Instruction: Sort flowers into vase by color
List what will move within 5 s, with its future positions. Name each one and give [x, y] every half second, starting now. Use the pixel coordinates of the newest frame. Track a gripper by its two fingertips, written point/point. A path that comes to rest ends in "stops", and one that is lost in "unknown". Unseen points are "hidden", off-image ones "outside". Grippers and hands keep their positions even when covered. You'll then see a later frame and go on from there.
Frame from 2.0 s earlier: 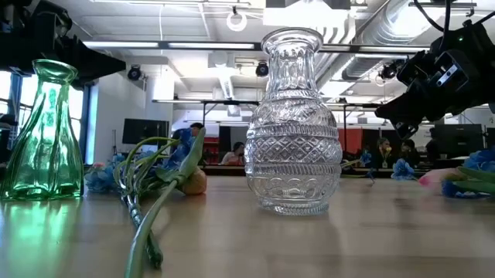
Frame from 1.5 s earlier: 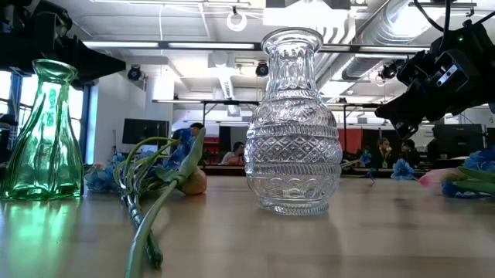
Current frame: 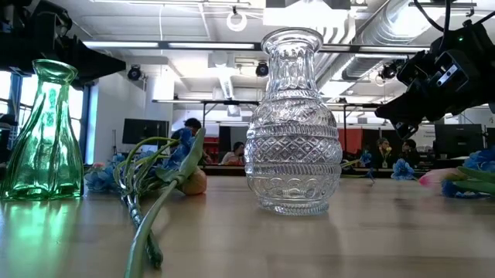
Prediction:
blue flower bunch: [325, 168] [325, 168] [325, 168] [325, 168] [325, 168] [323, 168] [328, 168] [325, 169] [313, 158] [302, 75] [329, 3]
robot's left gripper: [127, 67]/[127, 67] [127, 66]/[127, 66] [127, 65]/[127, 65] [127, 65]/[127, 65] [127, 66]/[127, 66] [129, 75]/[129, 75] [129, 76]/[129, 76] [129, 76]/[129, 76] [129, 76]/[129, 76] [129, 76]/[129, 76] [130, 67]/[130, 67]
robot's right gripper: [376, 114]/[376, 114] [368, 30]/[368, 30] [343, 53]/[343, 53] [309, 135]/[313, 137] [285, 173]/[309, 179] [293, 179]/[308, 182] [345, 165]/[351, 164] [331, 180]/[349, 178] [342, 180]/[343, 180] [306, 62]/[306, 62] outside

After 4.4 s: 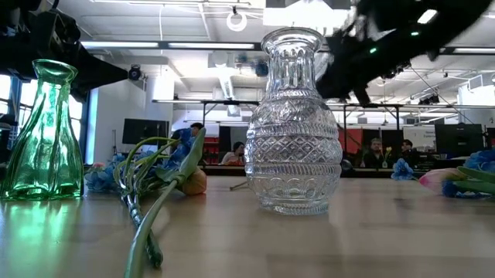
blue flower bunch: [292, 93] [339, 4] [288, 2] [286, 11] [285, 31] [284, 51] stops
pink tulip: [96, 171] [96, 171] [96, 171] [96, 171] [96, 171] [96, 171] [96, 171] [96, 171] [96, 171] [96, 171] [105, 158]
robot's left gripper: [129, 76]/[129, 76] [130, 67]/[130, 67] [130, 67]/[130, 67] [130, 67]/[130, 67] [128, 69]/[128, 69] [128, 68]/[128, 68] [116, 81]/[116, 81] [93, 124]/[96, 125] [95, 149]/[108, 154] [96, 172]/[106, 175] [93, 163]/[93, 163]
robot's right gripper: [305, 95]/[305, 95] outside outside outside outside/[269, 1] outside/[342, 20] [368, 56]/[368, 72] [365, 133]/[367, 135] [362, 134]/[365, 135] [361, 133]/[364, 134] [366, 135]/[368, 135]

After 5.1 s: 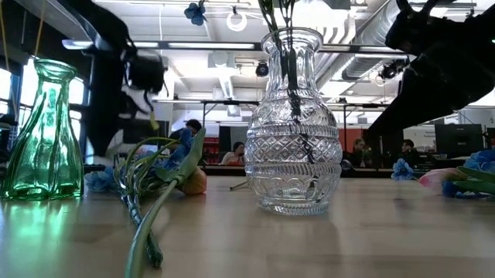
pink tulip: [107, 155] [138, 62] [71, 8] [62, 9] [62, 9] [71, 31] [79, 48] [78, 51] [80, 56] stops
robot's left gripper: [101, 153]/[101, 153] [150, 51]/[150, 51] outside outside outside outside outside [105, 21]/[104, 10] [118, 90]/[122, 88] [111, 133]/[117, 133] [123, 145]/[130, 144]
robot's right gripper: [367, 134]/[369, 134] [355, 115]/[360, 117] [333, 76]/[337, 82] [323, 63]/[327, 70] [316, 70]/[320, 77] [316, 70]/[320, 77] [318, 72]/[321, 79] [326, 89]/[329, 95] [316, 111]/[323, 117] [314, 127]/[325, 135] [316, 136]/[330, 142]

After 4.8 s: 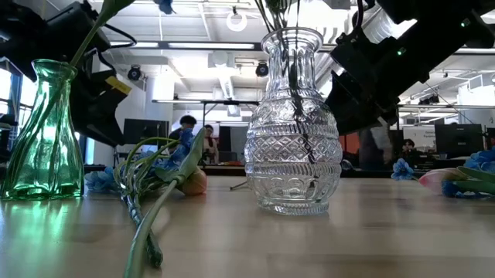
blue flower bunch: [161, 164] [161, 164] [161, 164] [166, 164] [189, 127] [217, 71] [225, 41] [248, 40] [257, 39] [290, 29] [394, 15]
robot's left gripper: [119, 144]/[126, 143] [133, 144]/[140, 143] [135, 167]/[148, 165] [146, 180]/[152, 180] [167, 152]/[167, 152] [201, 84]/[201, 84] [213, 52]/[213, 52] [239, 55]/[239, 55] [241, 60]/[242, 59] [224, 90]/[225, 90] [168, 101]/[168, 101]
robot's right gripper: [312, 129]/[326, 138] [318, 143]/[332, 148] [317, 156]/[331, 159] [323, 144]/[335, 150] [300, 124]/[310, 130] [262, 91]/[268, 99] [261, 52]/[262, 61] [251, 35]/[251, 47] [241, 32]/[240, 38] [271, 33]/[271, 33] outside

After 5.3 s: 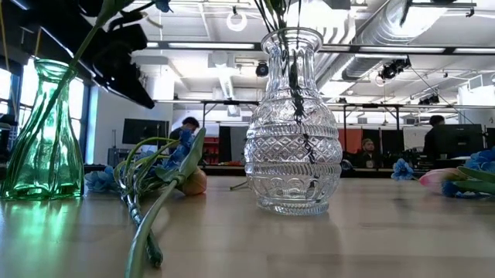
blue flower bunch: [408, 4] [311, 3] [299, 6] [300, 6] [300, 9] [303, 15] [299, 33] [295, 50] stops
pink tulip: [466, 181] [466, 181] [466, 181] [466, 181] [466, 181] [466, 181] [466, 181] [466, 181] [466, 181] [464, 181] [431, 136]
blue flower bunch: [473, 175] [473, 175] [473, 175] [473, 175] [473, 175] [473, 175] [473, 175] [473, 175] [473, 175] [472, 175] [459, 175]

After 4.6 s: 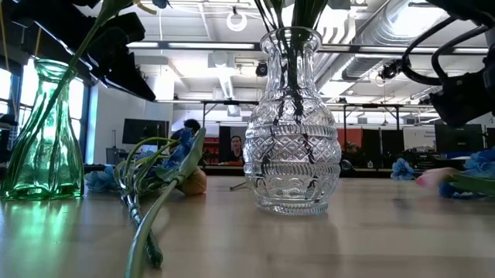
pink tulip: [463, 181] [423, 125] [377, 74] [307, 45] [241, 23] [212, 23] [191, 19] [122, 6] [42, 3] [48, 4] [67, 8]
blue flower bunch: [472, 175] [455, 175] [441, 176] [431, 177] [424, 178] stops
robot's left gripper: [156, 99]/[156, 99] [156, 99]/[156, 99] [173, 75]/[174, 74] [198, 27]/[198, 25] [214, 29]/[215, 23] [218, 33]/[219, 27] [211, 29]/[211, 29] outside outside outside outside
robot's right gripper: outside outside [362, 53]/[362, 53] [299, 2]/[299, 2] [243, 10]/[243, 10] [210, 7]/[210, 7] [212, 11]/[213, 16] [249, 56]/[252, 61] [320, 67]/[321, 74] [324, 51]/[325, 59] [324, 52]/[325, 59]

